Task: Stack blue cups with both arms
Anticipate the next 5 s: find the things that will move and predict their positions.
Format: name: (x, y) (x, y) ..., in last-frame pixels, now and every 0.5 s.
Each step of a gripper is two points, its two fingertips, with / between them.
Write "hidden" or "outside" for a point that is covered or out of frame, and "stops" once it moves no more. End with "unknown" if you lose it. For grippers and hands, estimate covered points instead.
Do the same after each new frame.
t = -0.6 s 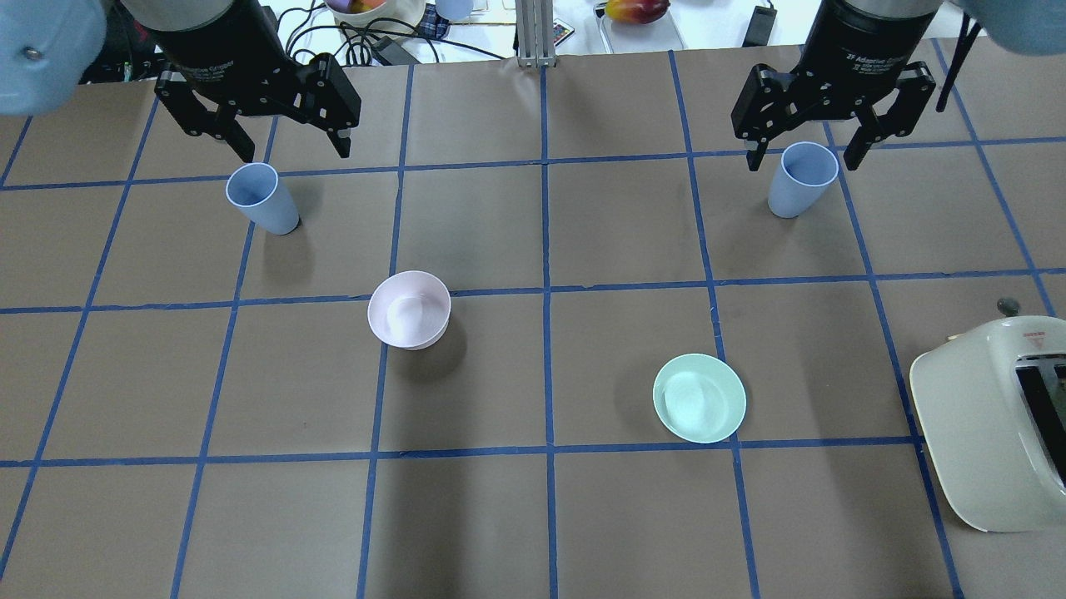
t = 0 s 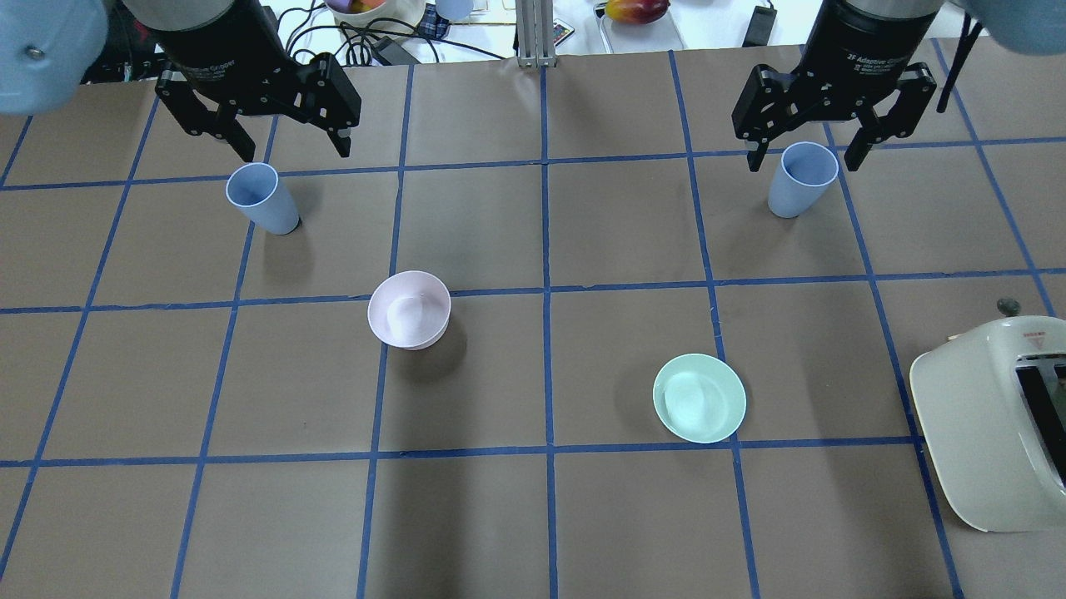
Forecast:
blue cup: (261, 198) (261, 198) (261, 198) (261, 198) (261, 198) (261, 198) (285, 177) (360, 162) (453, 162) (543, 163) (552, 166)
robot's left gripper: (257, 155)/(344, 150) (256, 153)/(343, 148) (258, 140)/(341, 133) (264, 155)/(330, 149) (253, 176)/(311, 172) (268, 190)/(302, 188) (290, 171)/(293, 171) (418, 127)/(421, 127) (543, 138)/(546, 137) (561, 151)/(564, 150) (544, 152)/(574, 149)
robot's right gripper: (755, 165)/(845, 166) (756, 165)/(845, 166) (755, 165)/(845, 165) (756, 154)/(847, 154) (761, 155)/(853, 154) (772, 133)/(864, 134) (826, 107)/(906, 109) (822, 117)/(890, 117) (811, 145)/(874, 143) (809, 160)/(870, 159) (812, 176)/(860, 177)

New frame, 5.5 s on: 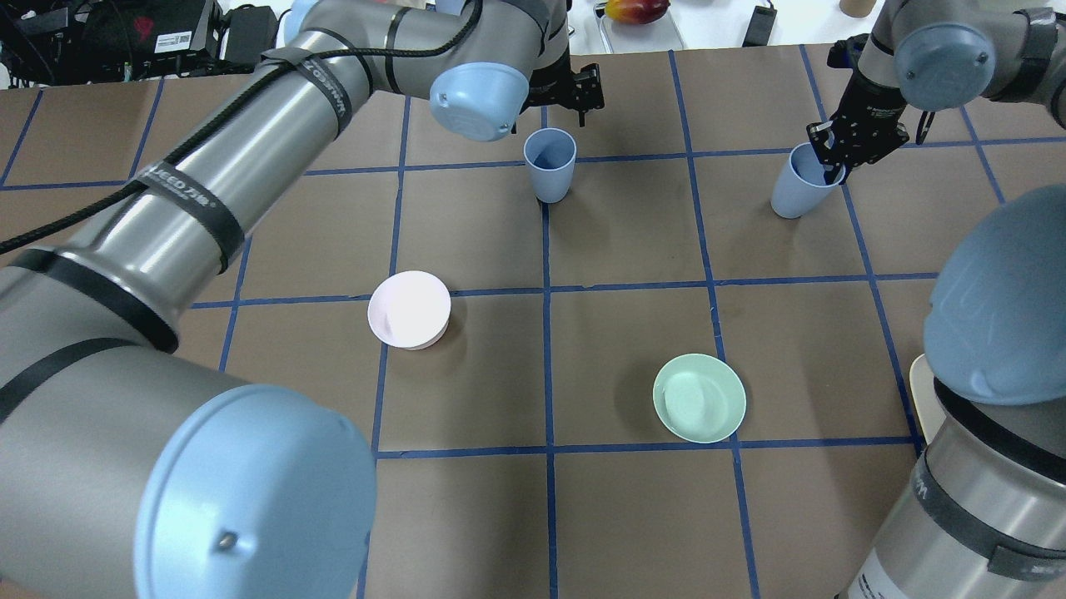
blue cup: (805, 180) (778, 146) (734, 111) (624, 106) (581, 109) (558, 119) (555, 143) stops
robot's left gripper: (501, 122)/(565, 114) (390, 111)/(472, 102) (315, 184)/(402, 176) (273, 177)/(358, 172) (262, 177)/(347, 172) stops
robot's right gripper: (833, 178)/(837, 178) (836, 149)/(839, 149) (745, 109)/(749, 109) (645, 112)/(648, 113) (603, 119)/(606, 120) (583, 127)/(586, 129) (577, 134)/(581, 136) (570, 121)/(605, 137) (609, 119)/(676, 134) (689, 161)/(767, 167) (738, 199)/(826, 204)

